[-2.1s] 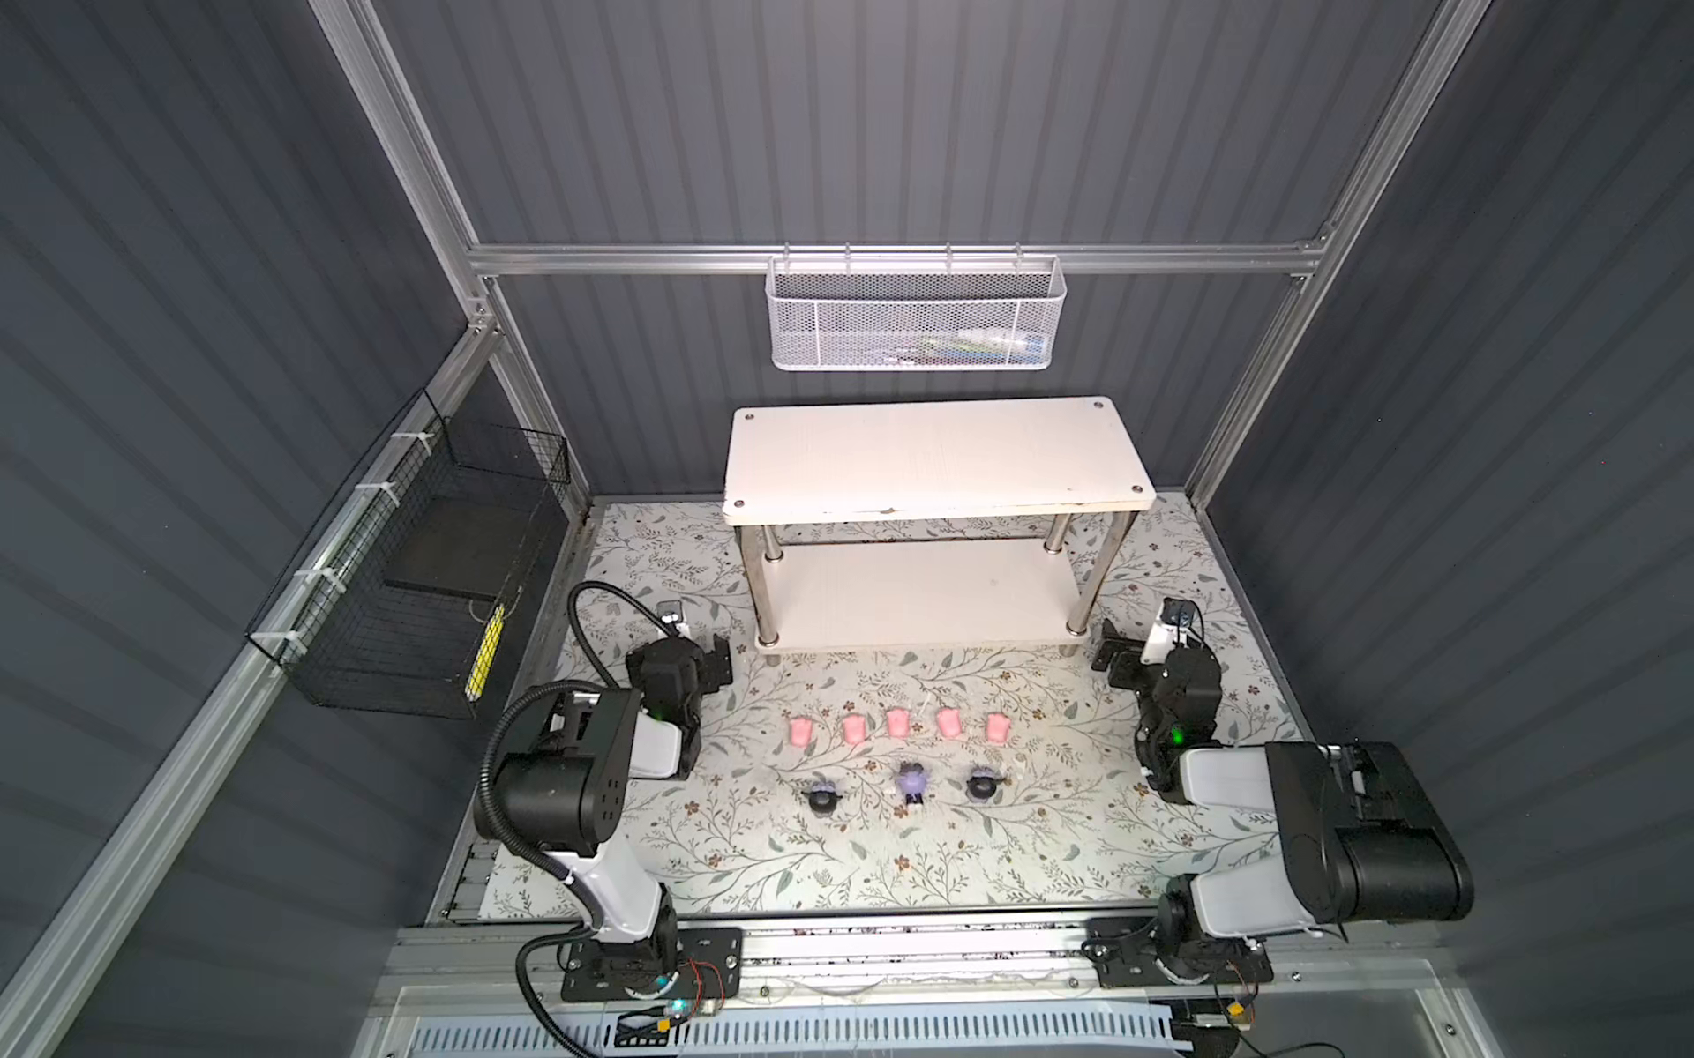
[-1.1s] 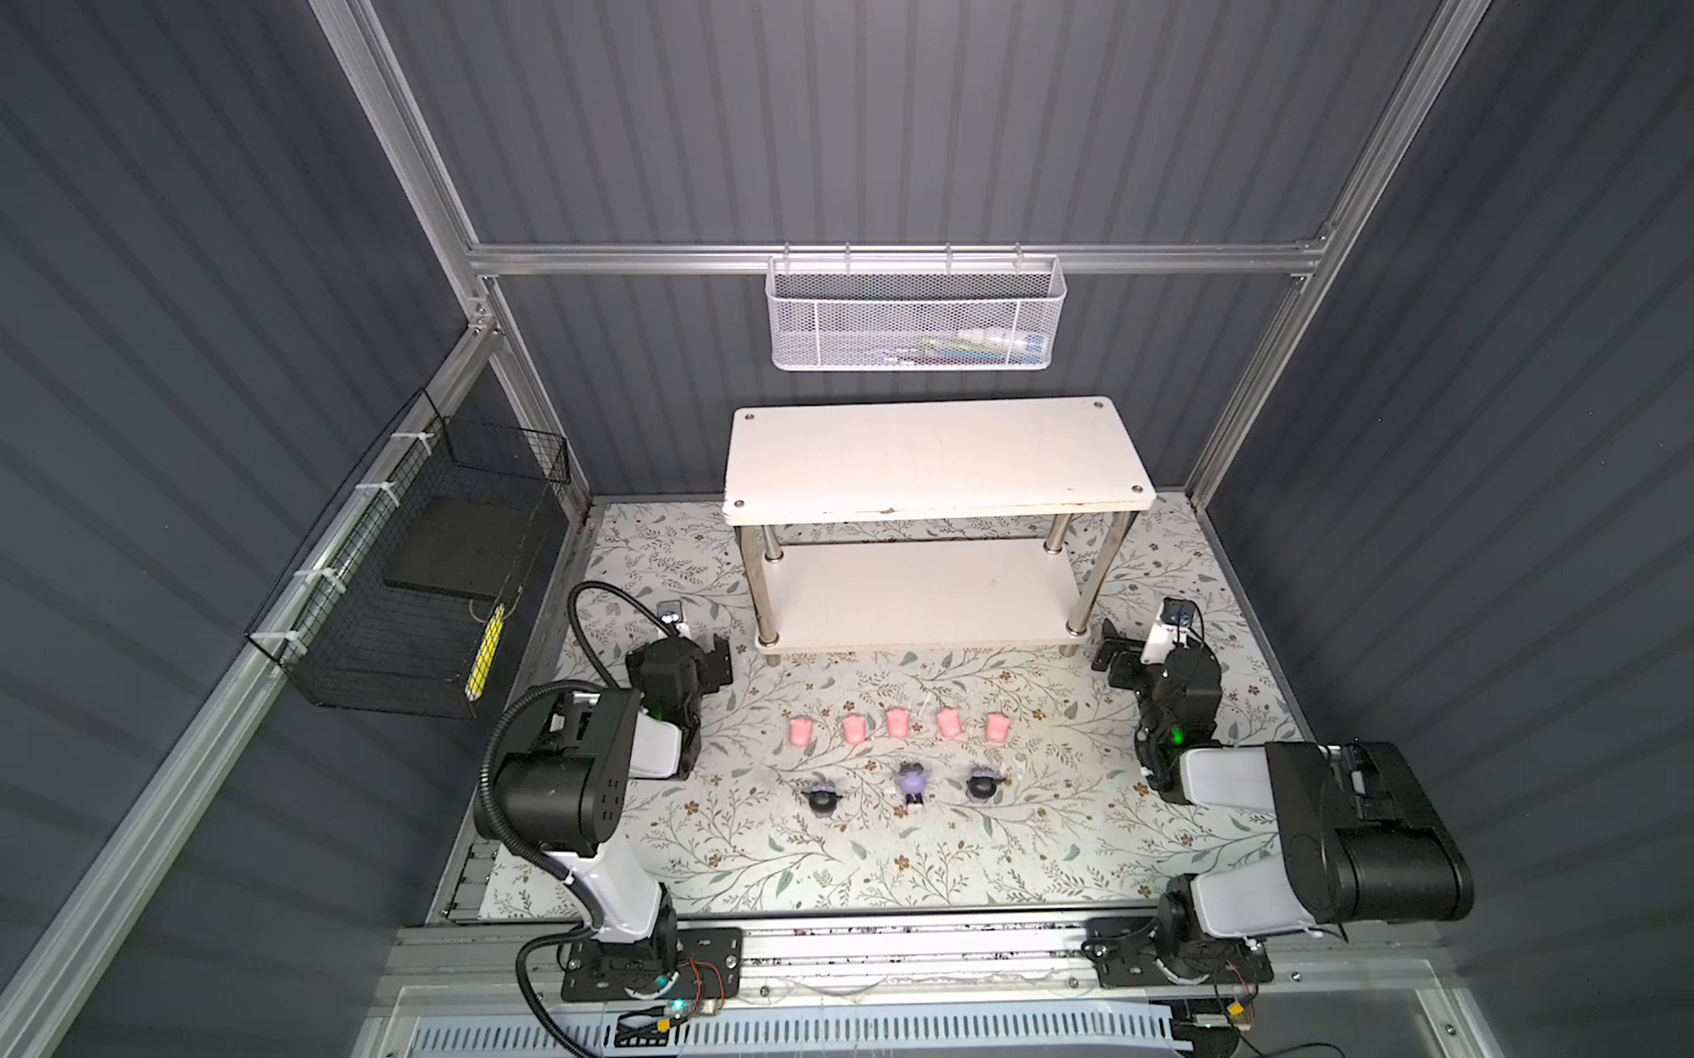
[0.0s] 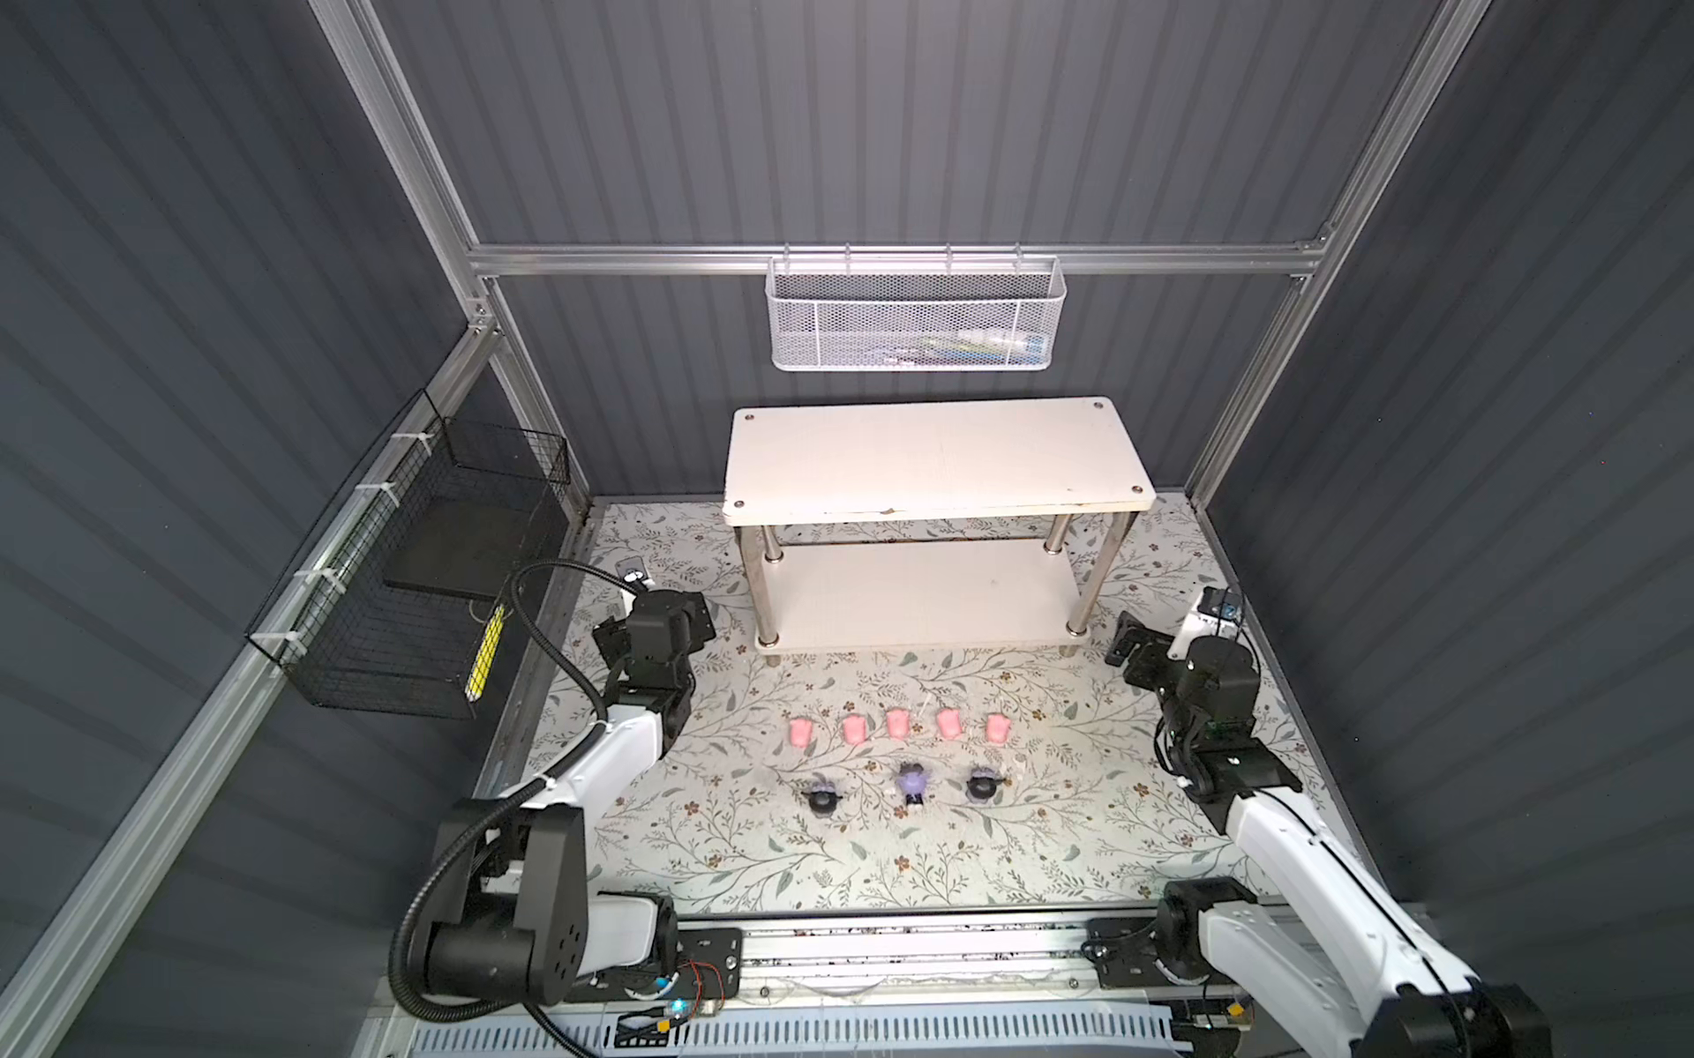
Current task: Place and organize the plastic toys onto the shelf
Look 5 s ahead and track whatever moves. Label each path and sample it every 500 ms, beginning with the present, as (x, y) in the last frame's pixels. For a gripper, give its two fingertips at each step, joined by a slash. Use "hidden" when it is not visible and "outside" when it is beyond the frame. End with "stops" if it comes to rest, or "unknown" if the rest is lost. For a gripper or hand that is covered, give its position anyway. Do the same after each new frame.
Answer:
robot's left gripper: (618, 618)/(685, 596) (619, 648)/(686, 615) (623, 662)/(688, 628) (626, 673)/(690, 638) stops
robot's right gripper: (1123, 615)/(1192, 636) (1047, 678)/(1112, 686) (992, 712)/(1054, 714) (970, 779)/(1031, 765) (958, 797)/(1014, 779) (954, 793)/(1003, 776) (960, 790)/(1002, 775) (963, 793)/(998, 780) (968, 788)/(996, 777) (974, 753)/(1003, 742) (1000, 688)/(1030, 680)

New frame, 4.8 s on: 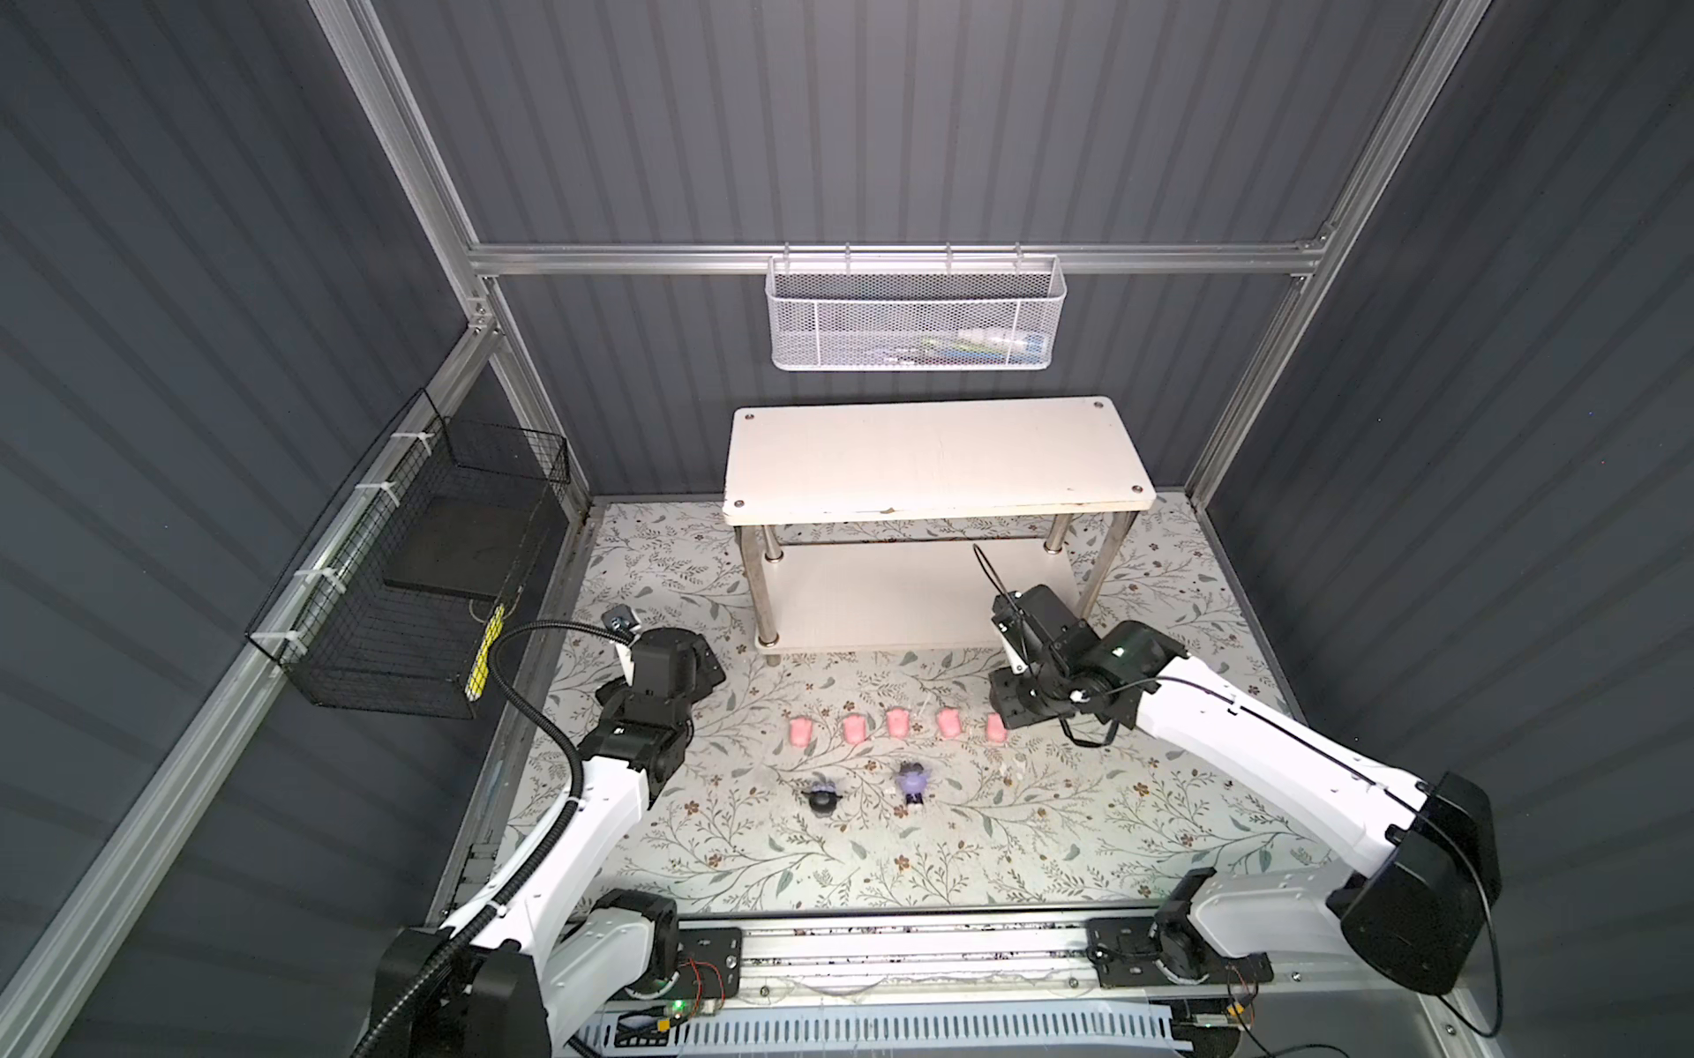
robot's right gripper: (994, 702)/(1023, 694) (1003, 662)/(1032, 653) (1002, 636)/(1030, 627) (1001, 623)/(1029, 616) (997, 618)/(1024, 611) (998, 616)/(1024, 608) (996, 616)/(1024, 608) (994, 616)/(1028, 606) (991, 611)/(1031, 601) (993, 609)/(1043, 599) (1004, 619)/(1056, 613)

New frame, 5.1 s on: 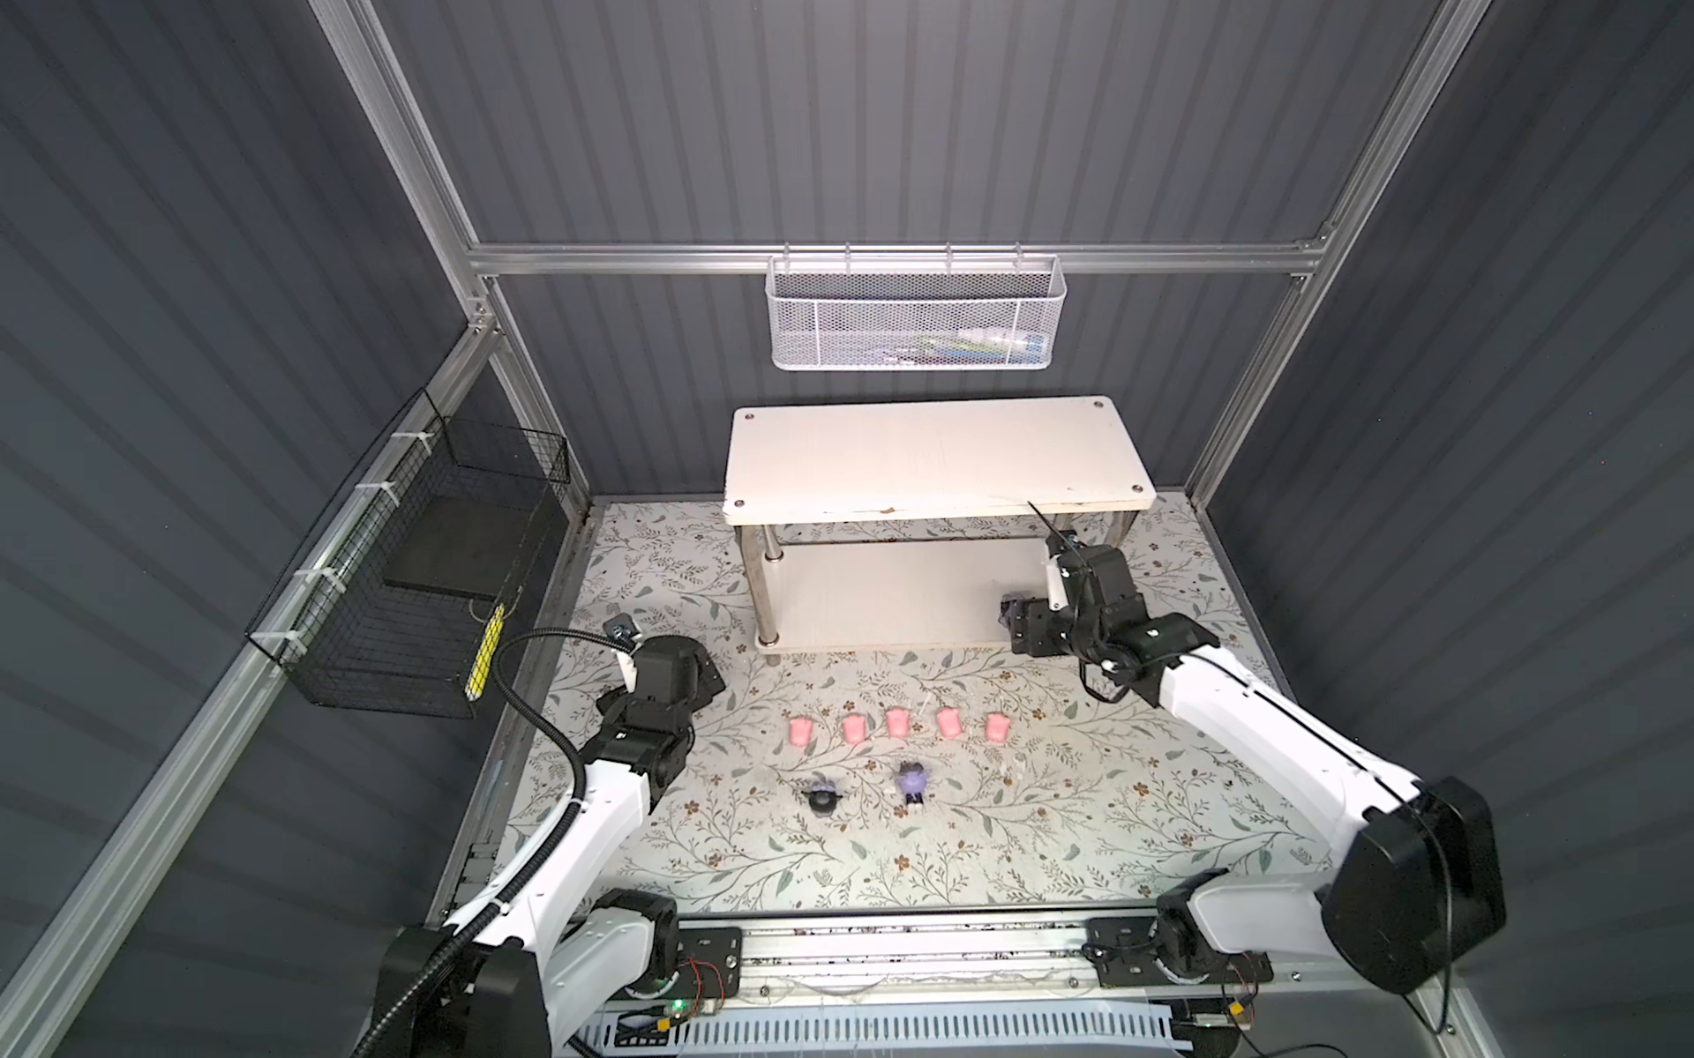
robot's right gripper: (1007, 618)/(1060, 614) (995, 670)/(1045, 654) (946, 781)/(988, 750) (903, 793)/(947, 760) (894, 800)/(937, 767) (888, 796)/(927, 765) (894, 796)/(926, 771) (900, 793)/(924, 774) (908, 791)/(927, 776) (903, 724)/(925, 710) (931, 660)/(953, 650)

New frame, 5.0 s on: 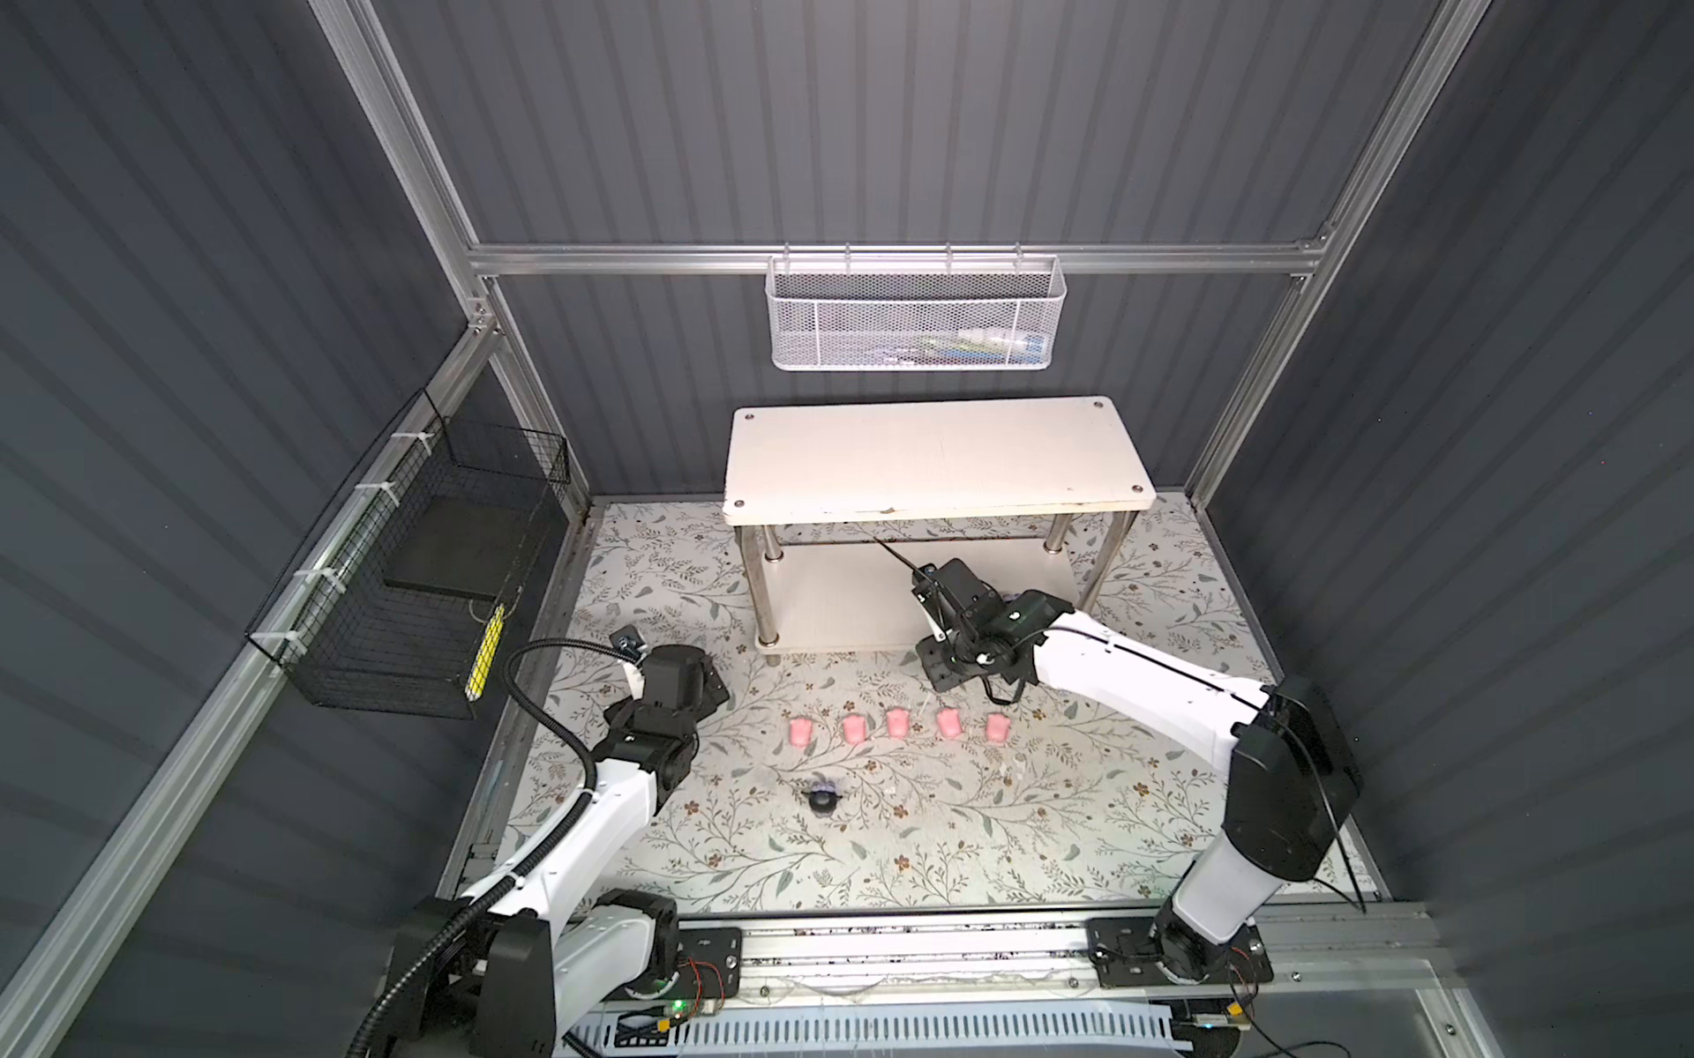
robot's right gripper: (929, 663)/(951, 653) (933, 637)/(954, 627) (936, 618)/(957, 609) (935, 613)/(956, 604) (931, 606)/(952, 597) (930, 606)/(955, 596) (927, 612)/(963, 598) (927, 609)/(969, 594) (922, 611)/(967, 595) (916, 632)/(964, 613) (894, 701)/(938, 671)

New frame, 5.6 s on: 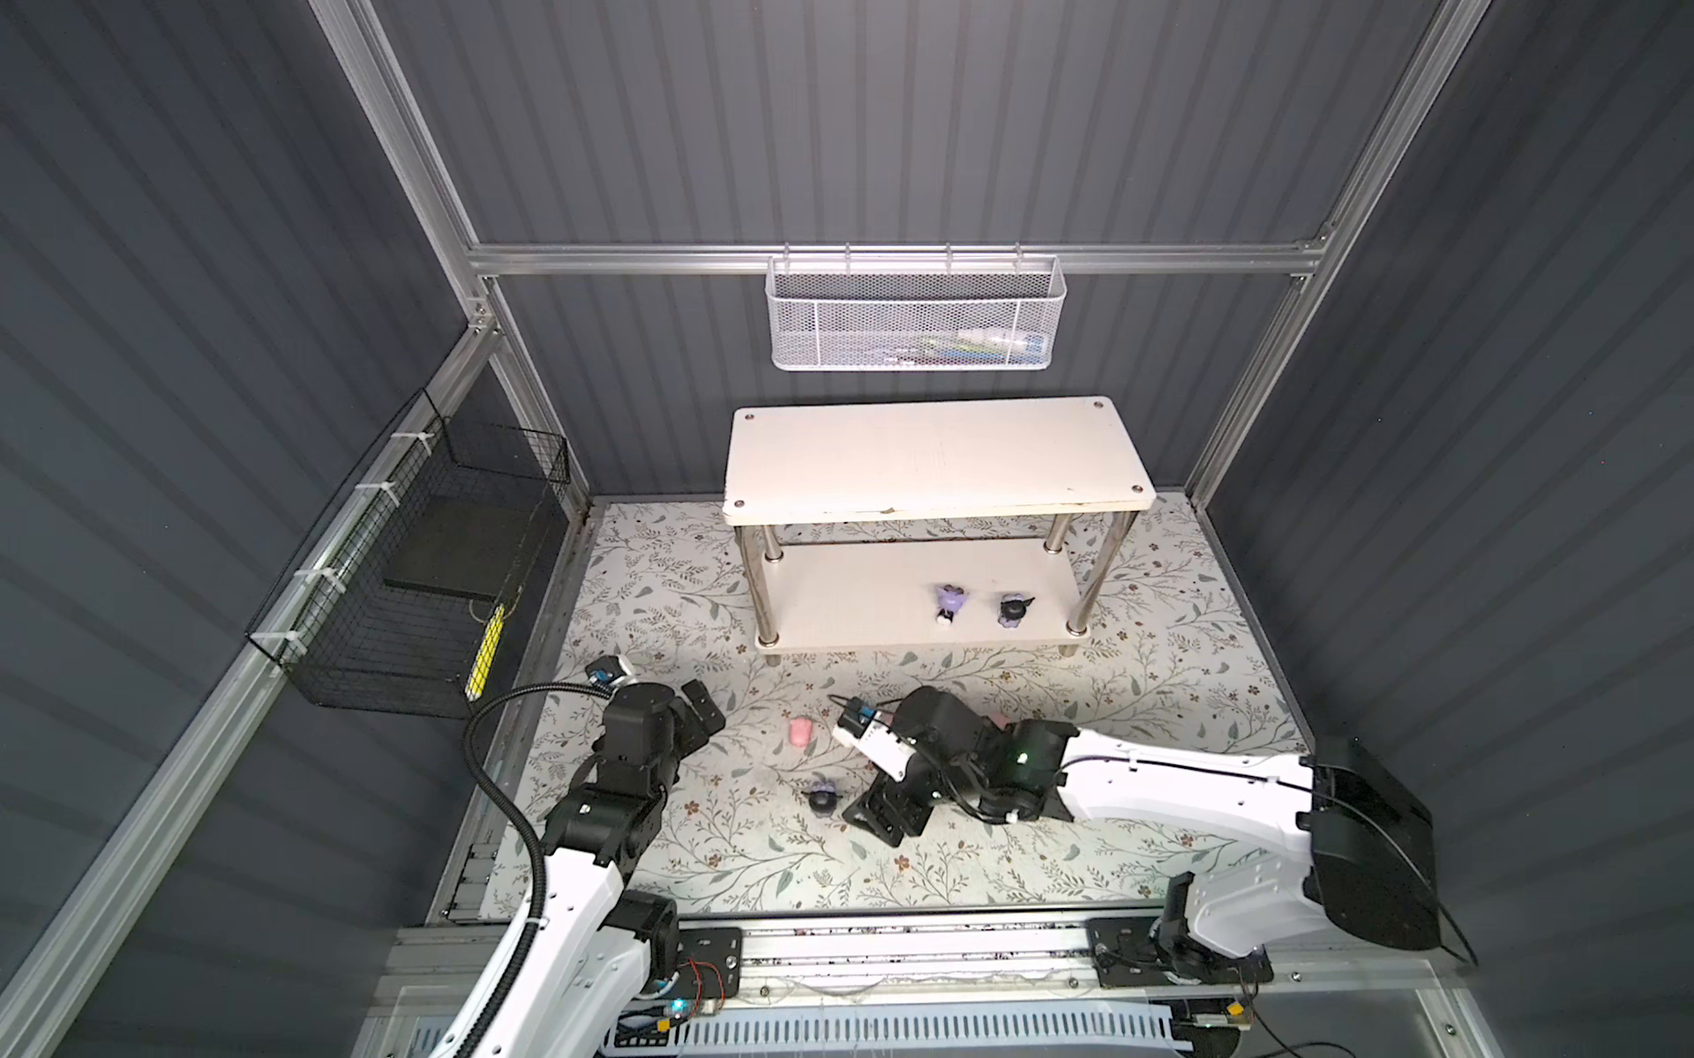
black toy figure: (821, 796) hidden hidden hidden hidden hidden (847, 723) (851, 659) (847, 637) hidden hidden
robot's right gripper: (846, 818)/(874, 768) (808, 836)/(831, 780) (807, 831)/(829, 781) (812, 825)/(829, 787) (815, 818)/(827, 791) (823, 808)/(832, 784) (846, 731)/(854, 708) (845, 672)/(853, 652) (842, 646)/(851, 626) stops

